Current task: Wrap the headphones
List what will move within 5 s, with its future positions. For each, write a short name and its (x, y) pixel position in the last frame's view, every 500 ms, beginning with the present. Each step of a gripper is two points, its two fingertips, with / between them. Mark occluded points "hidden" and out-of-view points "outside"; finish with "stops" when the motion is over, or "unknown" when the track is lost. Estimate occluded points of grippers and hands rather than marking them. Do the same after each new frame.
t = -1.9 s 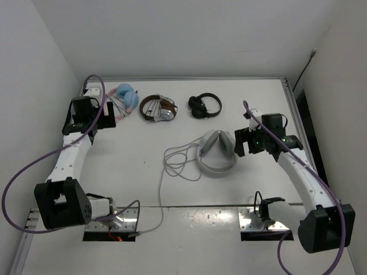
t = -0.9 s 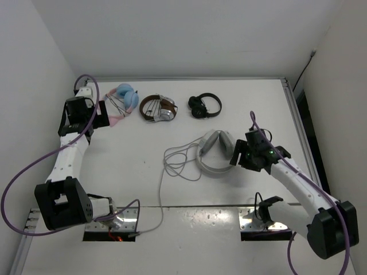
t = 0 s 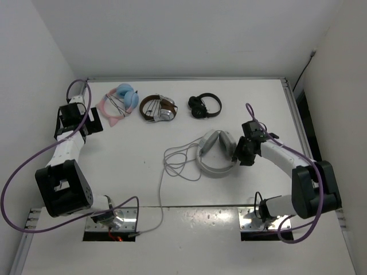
white wired headphones: (217, 153) (221, 148) (225, 148) (230, 139) (230, 134) (229, 134) stops
robot's left gripper: (78, 131)/(98, 126) (81, 131)/(101, 127) (91, 129)/(109, 128) (99, 128)/(116, 128) (99, 127)/(116, 128) (86, 126)/(104, 121) (85, 122)/(104, 118) (87, 125)/(105, 122) (87, 127)/(106, 124) (88, 130)/(107, 127) (89, 130)/(108, 128)
robot's right gripper: (233, 161)/(240, 164) (240, 155)/(242, 155) (241, 139)/(242, 138) (237, 122)/(238, 121) (235, 114)/(240, 100) (239, 117)/(253, 109) (237, 139)/(255, 137) (240, 142)/(256, 142) (244, 138)/(254, 139) (247, 139)/(248, 139) (242, 136)/(250, 136)

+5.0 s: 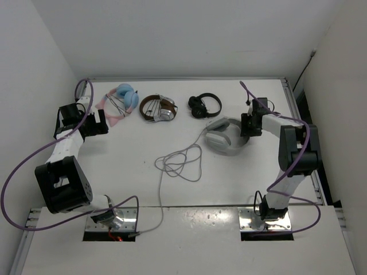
white wired headphones: (227, 136) (230, 136) (227, 137) (236, 101) (248, 70) (294, 44) (292, 42) (291, 38) (292, 35) (294, 46) (300, 52)
robot's left gripper: (89, 130)/(108, 128) (90, 130)/(108, 129) (98, 130)/(115, 133) (132, 146)/(143, 156) (152, 143)/(162, 154) (162, 133)/(173, 144) (178, 134)/(186, 149) (202, 140)/(207, 156) (221, 156)/(221, 160) (214, 124)/(214, 124) (198, 122)/(198, 122)
robot's right gripper: (242, 136)/(250, 136) (245, 136)/(252, 136) (248, 138)/(249, 138) (255, 101)/(256, 101) (267, 67)/(268, 67) (321, 37)/(322, 37) (309, 36)/(310, 36) (303, 28)/(304, 28) (303, 28)/(304, 28) (300, 41)/(301, 41) (305, 37)/(305, 37)

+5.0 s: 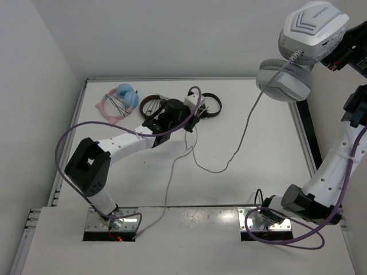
white wired headphones: (300, 52) (313, 38) (313, 30) (313, 21) (319, 12) (323, 9) (327, 7) (273, 28) (218, 76) (201, 107) (196, 125)
robot's left gripper: (200, 119)/(200, 119) (170, 147)/(174, 154) (171, 145)/(177, 161) (201, 156)/(204, 171) (218, 161)/(221, 170) (228, 166)/(228, 176) (228, 171)/(229, 172) (211, 166)/(211, 166) (198, 136)/(198, 136) (191, 100)/(191, 100) (180, 80)/(180, 80)
robot's right gripper: (304, 38)/(305, 38) (324, 31)/(325, 31) (312, 33)/(313, 33) (318, 26)/(318, 26) (324, 16)/(325, 17) (328, 15)/(328, 15) (334, 12)/(335, 13) (318, 24)/(320, 25) (247, 72)/(249, 72) (226, 101)/(227, 100) (217, 115)/(219, 114)

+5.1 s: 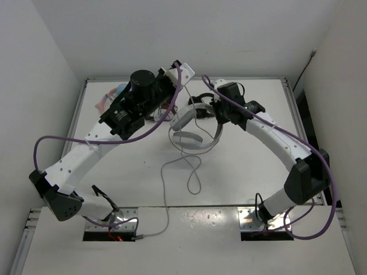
white wired headphones: (196, 127) (201, 129) (199, 140) (200, 130) (210, 105) (213, 89) (219, 86) (226, 80) (244, 70) (258, 68) (265, 68)
robot's left gripper: (179, 78)/(179, 78) (168, 69)/(168, 69) (155, 71)/(155, 71) (146, 94)/(146, 94) (148, 115)/(148, 115) (169, 130)/(169, 130) (187, 140)/(187, 140) (192, 151)/(194, 153) (188, 154)/(191, 158) (180, 145)/(188, 154) (185, 161)/(189, 166)
robot's right gripper: (218, 117)/(220, 116) (223, 118)/(224, 117) (217, 125)/(219, 124) (219, 118)/(220, 117) (232, 103)/(233, 103) (235, 95)/(236, 95) (244, 93)/(245, 93) (250, 87)/(252, 87) (269, 79)/(271, 79) (291, 79)/(292, 79) (290, 81)/(292, 82)

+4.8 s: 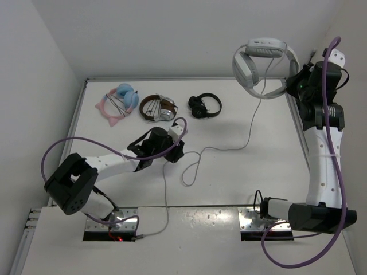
white wired headphones: (265, 68) (265, 68) (265, 69) (264, 70) (254, 81) (232, 95) (213, 111) (209, 129) (214, 135) (216, 139) (213, 140)
robot's left gripper: (179, 150)/(184, 155) (194, 171)/(196, 177) (188, 181)/(186, 189) (189, 181)/(185, 189) (186, 182)/(186, 182) (194, 147)/(194, 147) (200, 116)/(200, 116) (185, 81)/(185, 81) (170, 71)/(170, 71) (150, 72)/(150, 72) (140, 80)/(140, 80)
robot's right gripper: (291, 80)/(292, 81) (291, 81)/(292, 82) (291, 82)/(292, 82) (288, 82)/(290, 83) (275, 90)/(276, 90) (263, 99)/(264, 99) (233, 108)/(234, 108) (230, 124)/(231, 123) (236, 126)/(238, 125) (243, 123)/(245, 123) (236, 126)/(237, 125)

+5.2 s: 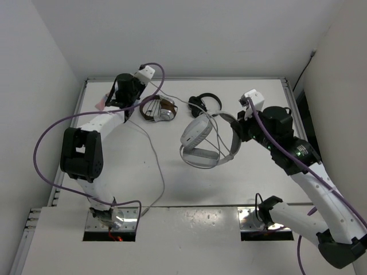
white wired headphones: (210, 139) (207, 120) (207, 88) (211, 75) (209, 90) (199, 106) (201, 121) (199, 132) (211, 135) (222, 120) (228, 109)
robot's left gripper: (137, 83)/(137, 83) (134, 96)/(134, 96) (142, 113)/(142, 113) (170, 130)/(170, 130) (189, 120)/(189, 120) (200, 117)/(200, 117) (190, 102)/(190, 102) (187, 96)/(187, 96) (168, 89)/(175, 96) (162, 130)/(166, 138) (158, 180)/(156, 190)
robot's right gripper: (232, 123)/(234, 123) (232, 110)/(233, 110) (237, 84)/(239, 84) (241, 75)/(243, 75) (237, 90)/(239, 90) (223, 94)/(225, 94) (227, 105)/(228, 105) (218, 114)/(220, 113) (231, 124)/(232, 123) (248, 111)/(249, 111) (255, 106)/(257, 106)

